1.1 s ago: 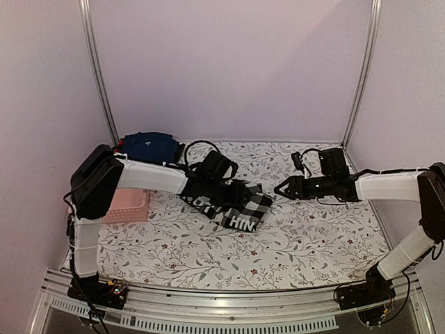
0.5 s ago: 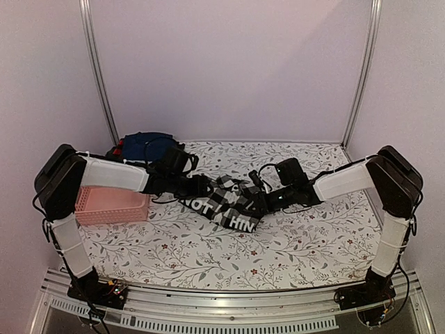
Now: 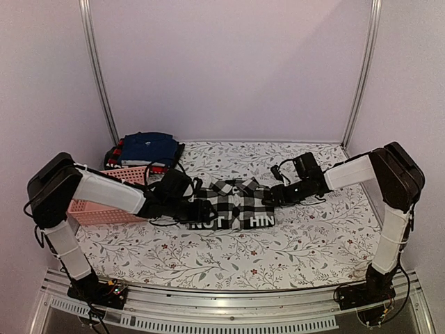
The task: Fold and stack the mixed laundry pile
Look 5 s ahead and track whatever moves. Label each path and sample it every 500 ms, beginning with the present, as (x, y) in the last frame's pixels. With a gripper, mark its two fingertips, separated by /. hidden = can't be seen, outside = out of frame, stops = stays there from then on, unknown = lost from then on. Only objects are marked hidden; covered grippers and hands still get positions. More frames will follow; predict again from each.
black and white plaid shirt with lettering: (232, 205) (232, 205) (232, 205) (233, 204) (233, 202) (232, 199) (222, 179) (192, 150) (174, 142) (165, 134) (155, 132)
robot's left gripper: (200, 216)/(216, 215) (170, 192)/(189, 183) (166, 198)/(184, 187) (171, 209)/(190, 196) (190, 213)/(207, 199) (209, 206)/(210, 205) (204, 166)/(205, 166) (178, 136)/(178, 136) (160, 127)/(160, 127) (155, 110)/(156, 110) (137, 115)/(138, 115)
robot's right gripper: (262, 203)/(271, 203) (224, 203)/(231, 195) (194, 229)/(200, 219) (200, 226)/(200, 226) (201, 211)/(201, 211) (202, 215)/(203, 215) (212, 219)/(222, 204) (224, 214)/(236, 200) stops

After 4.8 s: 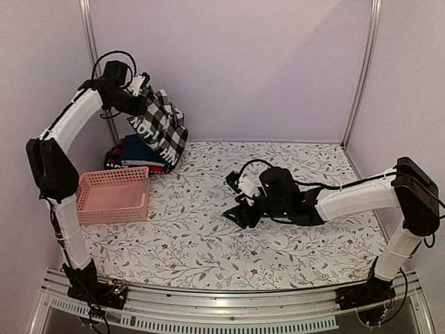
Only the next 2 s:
black and white plaid shirt with lettering: (160, 127) (146, 142) (141, 145) stops
robot's left gripper: (145, 110)/(145, 110) (127, 130)/(128, 130) (110, 138)/(123, 139) (94, 132)/(112, 133) (108, 115)/(132, 116)
robot's right gripper: (225, 214)/(236, 200) (223, 211)/(235, 197) (222, 209)/(233, 196) (222, 211)/(234, 196) (238, 188)/(257, 173)

